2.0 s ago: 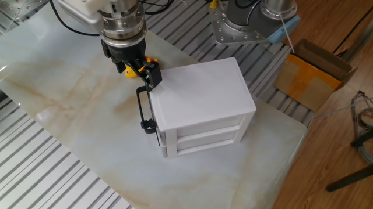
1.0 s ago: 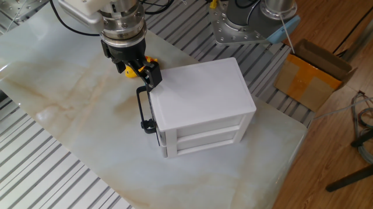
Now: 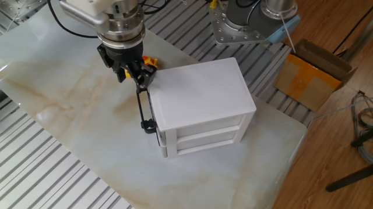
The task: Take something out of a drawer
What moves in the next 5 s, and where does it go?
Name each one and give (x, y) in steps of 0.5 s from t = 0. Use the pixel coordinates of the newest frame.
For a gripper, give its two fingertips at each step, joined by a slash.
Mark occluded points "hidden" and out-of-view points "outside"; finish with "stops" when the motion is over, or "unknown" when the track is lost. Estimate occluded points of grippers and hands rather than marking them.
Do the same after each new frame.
gripper: (140, 89)/(123, 80) (135, 90)/(119, 82) (128, 89)/(122, 86) (124, 86)/(123, 86) (124, 86)/(123, 86) (124, 87)/(123, 87) (125, 90)/(124, 90) (136, 96)/(122, 91) (141, 102)/(125, 97) (145, 102)/(129, 98) (144, 105)/(128, 101)

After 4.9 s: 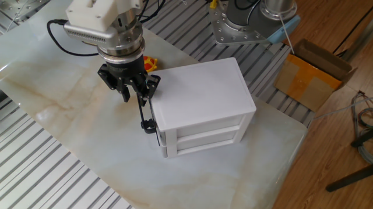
gripper: (144, 103)/(128, 99) (145, 107)/(129, 103) (143, 111)/(127, 107) (139, 109)/(122, 106) (141, 108)/(125, 105) (141, 108)/(129, 106) (136, 108)/(130, 107) (128, 107)/(128, 107) (128, 108)/(124, 107) (130, 106)/(119, 104) (136, 105)/(118, 103)

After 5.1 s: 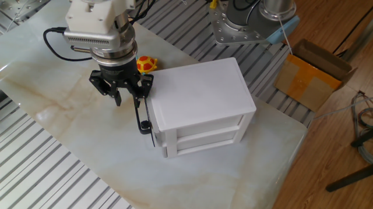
white drawer with black handle: (191, 107) (191, 107) (191, 107) (184, 108) (181, 108) (181, 109) (173, 110) (168, 111) (163, 111) (154, 111) (153, 111)
white plastic drawer cabinet: (200, 107) (200, 107) (200, 107) (200, 107) (200, 107) (200, 107) (200, 107) (200, 107) (200, 107) (192, 106) (191, 106)
gripper: (138, 104)/(120, 102) (141, 101)/(124, 100) (141, 102)/(124, 102) (132, 102)/(116, 102) (129, 100)/(115, 100) (131, 102)/(116, 102) (124, 103)/(109, 103) (114, 103)/(99, 102) (109, 103)/(95, 103) (102, 104)/(88, 104) (101, 105)/(87, 104)

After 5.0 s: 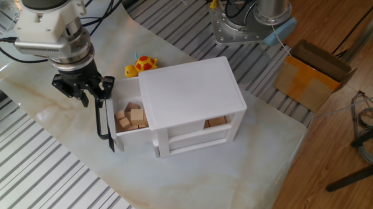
gripper: (101, 105)/(87, 104) (106, 105)/(88, 104) (105, 105)/(87, 104) (98, 105)/(82, 105) (96, 106)/(79, 106) (97, 106)/(80, 105) (98, 102)/(81, 102) (96, 98)/(79, 98) (96, 96)/(79, 95) (107, 99)/(90, 98) (112, 104)/(95, 102)

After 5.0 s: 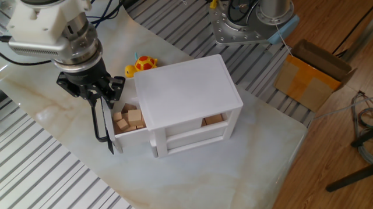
white drawer with black handle: (150, 111) (149, 112) (149, 112) (149, 112) (149, 111) (149, 111) (149, 111) (149, 111) (146, 113) (143, 112) (142, 112)
gripper: (112, 104)/(95, 103) (109, 108)/(92, 106) (105, 108)/(89, 107) (109, 106)/(92, 105) (114, 104)/(97, 103) (116, 108)/(99, 106) (116, 111)/(98, 109) (113, 113)/(96, 112) (109, 113)/(92, 112) (103, 109)/(86, 108) (99, 107)/(83, 106)

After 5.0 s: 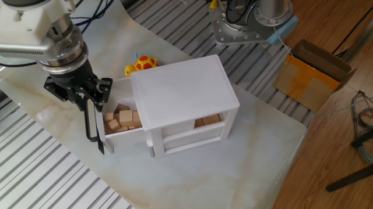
gripper: (100, 107)/(83, 106) (100, 105)/(83, 104) (104, 104)/(87, 103) (107, 107)/(83, 105) (105, 110)/(83, 107) (108, 114)/(87, 111) (104, 117)/(83, 115) (98, 117)/(77, 115) (99, 113)/(78, 112) (102, 106)/(82, 104) (102, 102)/(86, 100)

